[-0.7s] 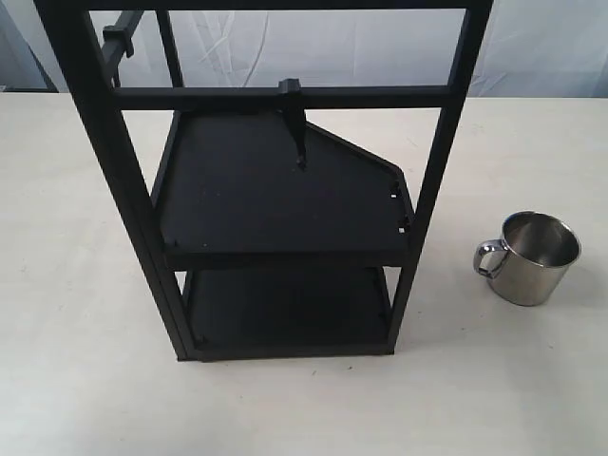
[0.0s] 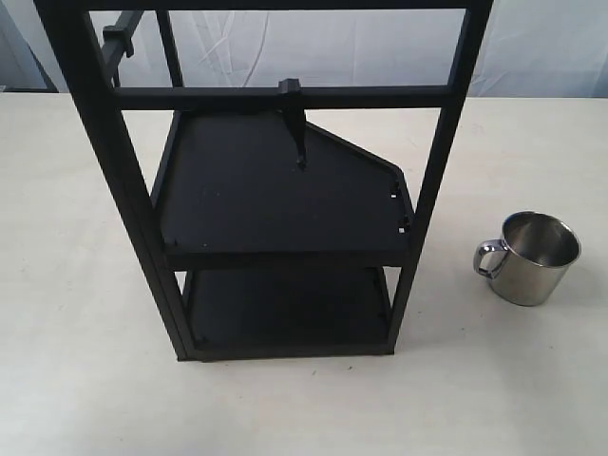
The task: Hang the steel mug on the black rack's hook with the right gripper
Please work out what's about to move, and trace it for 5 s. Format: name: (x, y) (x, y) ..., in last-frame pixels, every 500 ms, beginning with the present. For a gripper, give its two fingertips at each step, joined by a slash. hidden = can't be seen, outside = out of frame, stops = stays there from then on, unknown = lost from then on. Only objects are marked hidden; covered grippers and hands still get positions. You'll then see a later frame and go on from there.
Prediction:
steel mug: (532, 258) (532, 258) (532, 258) (531, 254) (531, 248) (499, 257) (420, 290) (395, 346) (371, 402) (294, 333) (204, 234)
black rack: (275, 182) (275, 182) (275, 182) (275, 182) (275, 182) (255, 189) (205, 207) (202, 207) (198, 207) (197, 203) (197, 198)
robot's right gripper: outside outside (591, 228)/(591, 228) (556, 220)/outside (576, 245)/(579, 245) (591, 244)/(594, 245) (475, 294)/(478, 295) (524, 348)/(527, 349) (443, 413)/(446, 413) (266, 328)/(269, 329) (271, 251)/(274, 253)

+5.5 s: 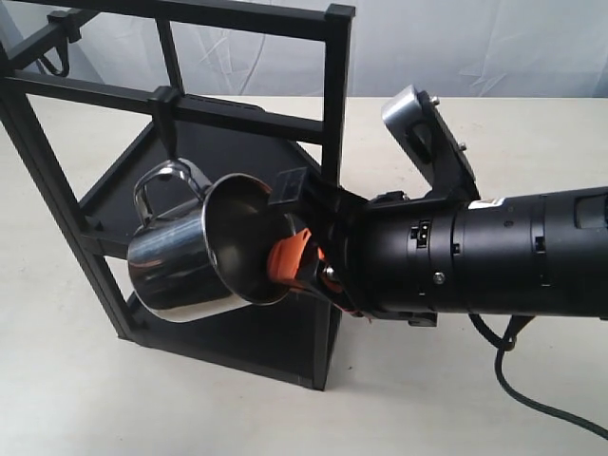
steel mug: (207, 246) (211, 244) (176, 233) (170, 233) (173, 235) (175, 236) (179, 237) (185, 239) (177, 238) stops
robot's right gripper: (271, 265)/(274, 266) (274, 263)/(276, 264) (249, 248)/(297, 281) (269, 224)/(314, 253) (355, 234)/(356, 234) (440, 179)/(440, 179) outside outside stops

